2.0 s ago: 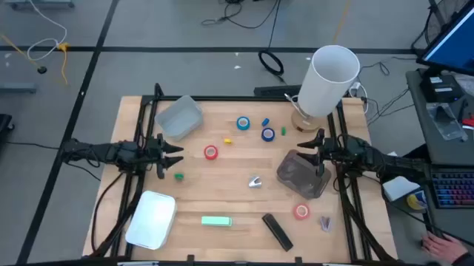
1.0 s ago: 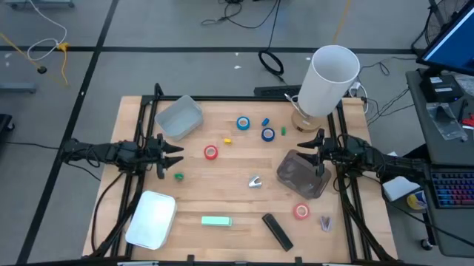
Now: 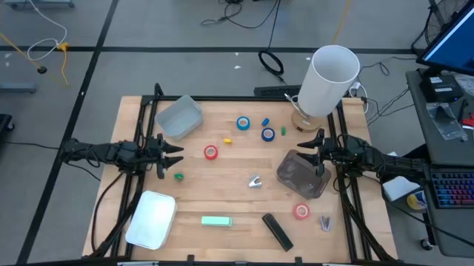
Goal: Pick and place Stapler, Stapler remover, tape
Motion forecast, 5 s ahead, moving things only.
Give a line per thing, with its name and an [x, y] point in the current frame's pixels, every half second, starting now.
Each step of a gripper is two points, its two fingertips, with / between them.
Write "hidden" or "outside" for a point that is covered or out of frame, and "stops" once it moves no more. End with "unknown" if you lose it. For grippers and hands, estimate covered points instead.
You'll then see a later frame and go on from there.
robot's left gripper: [184, 150]/[185, 158] [184, 150]/[185, 158] [184, 150]/[185, 158] [184, 150]/[185, 158] [183, 144]/[183, 152] [190, 158]/[189, 166] [206, 180]/[204, 189] [213, 191]/[213, 198] [213, 204]/[214, 213] [211, 211]/[212, 220] [210, 215]/[210, 225]

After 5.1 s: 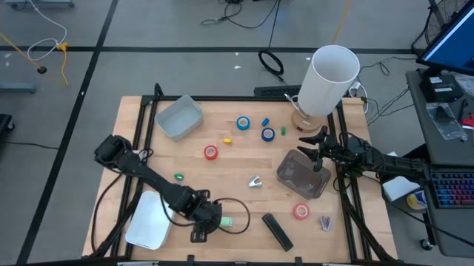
mint green stapler: [216, 221] [216, 221] [216, 222] [217, 222] [217, 216] [219, 202] [221, 186] [213, 167] [196, 149] hidden hidden
robot's left gripper: [210, 216]/[209, 226] [212, 213]/[212, 223] [212, 218]/[211, 228] [212, 217]/[212, 226] [211, 218]/[212, 224] [217, 205]/[220, 211] [219, 182]/[223, 187] [207, 174]/[210, 179] [182, 139]/[186, 144] [165, 108]/[170, 113] [167, 105]/[171, 110]
robot's right gripper: [297, 147]/[299, 139] [297, 147]/[299, 139] [297, 147]/[299, 139] [297, 147]/[299, 139] [297, 146]/[299, 139] [303, 142]/[302, 137] [295, 155]/[293, 150] [284, 162]/[282, 157] [279, 163]/[278, 158] stops

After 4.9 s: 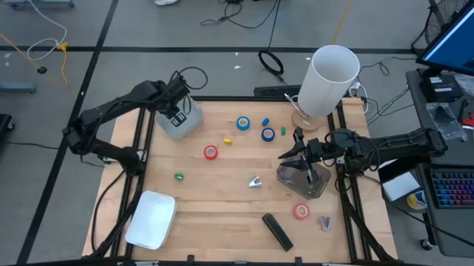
robot's left gripper: [168, 105]/[172, 109] [167, 108]/[171, 112] [173, 112]/[176, 116] [168, 113]/[172, 116] [167, 112]/[173, 117] [167, 110]/[175, 116] [185, 118]/[192, 123] [190, 134]/[197, 140] [190, 149]/[197, 156] [189, 155]/[195, 162] [189, 153]/[194, 161]
robot's right gripper: [280, 163]/[278, 158] [279, 161]/[278, 156] [279, 160]/[278, 155] [279, 160]/[278, 155] [278, 158]/[277, 153] [278, 158]/[277, 153] [278, 158]/[277, 153] [280, 164]/[279, 160] [288, 188]/[285, 183] [283, 211]/[282, 207] [291, 242]/[292, 241]

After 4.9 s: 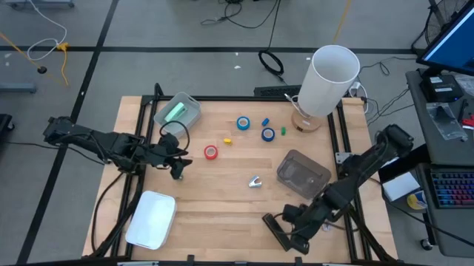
robot's right gripper: [290, 242]/[291, 239] [292, 242]/[295, 240] [289, 247]/[298, 243] [287, 245]/[295, 241] [282, 245]/[290, 240] [284, 237]/[292, 231] [279, 244]/[287, 237] [280, 241]/[288, 234] stops

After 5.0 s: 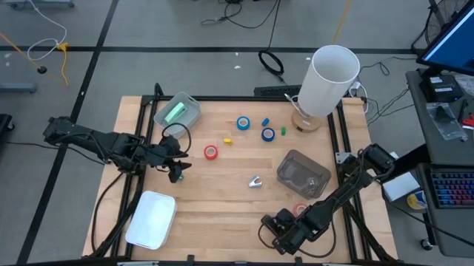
black stapler: [276, 232] [276, 232] [277, 230] [275, 228] [263, 215] [254, 193] [249, 182] [247, 178] stops
robot's left gripper: [189, 156]/[193, 165] [189, 156]/[193, 165] [189, 156]/[193, 165] [190, 156]/[194, 165] [195, 155]/[198, 164] [202, 156]/[204, 167] [215, 163]/[216, 175] [228, 164]/[228, 177] [237, 166]/[237, 179] [241, 166]/[241, 178] [241, 165]/[241, 178]
robot's right gripper: [283, 240]/[291, 233] [282, 241]/[290, 235] [284, 242]/[291, 236] [284, 241]/[288, 238] [263, 230]/[267, 226] [262, 202]/[264, 196] [258, 190]/[260, 184] [257, 186]/[259, 180] [256, 187]/[257, 181] stops

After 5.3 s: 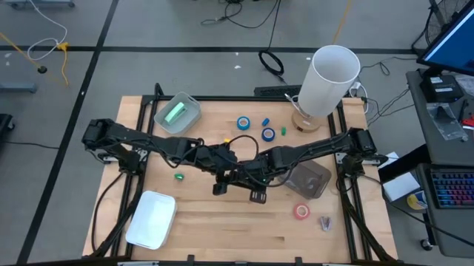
black stapler: [244, 177] [242, 177] [240, 177] [238, 177] [228, 171] [205, 154] [189, 125] [181, 114] [180, 118] stops
robot's left gripper: [240, 167]/[240, 179] [239, 168]/[239, 180] [237, 169]/[237, 180] [237, 174]/[236, 180] [226, 173]/[227, 180] [204, 147]/[207, 153] [175, 108]/[180, 113] [176, 107]/[181, 111] [178, 112]/[183, 116] [178, 116]/[183, 119] [177, 115]/[184, 120]
robot's right gripper: [253, 188]/[254, 182] [251, 189]/[252, 183] [248, 190]/[248, 183] [247, 190]/[248, 184] [249, 193]/[251, 182] [253, 196]/[255, 185] [254, 198]/[256, 188] [253, 199]/[255, 189] stops

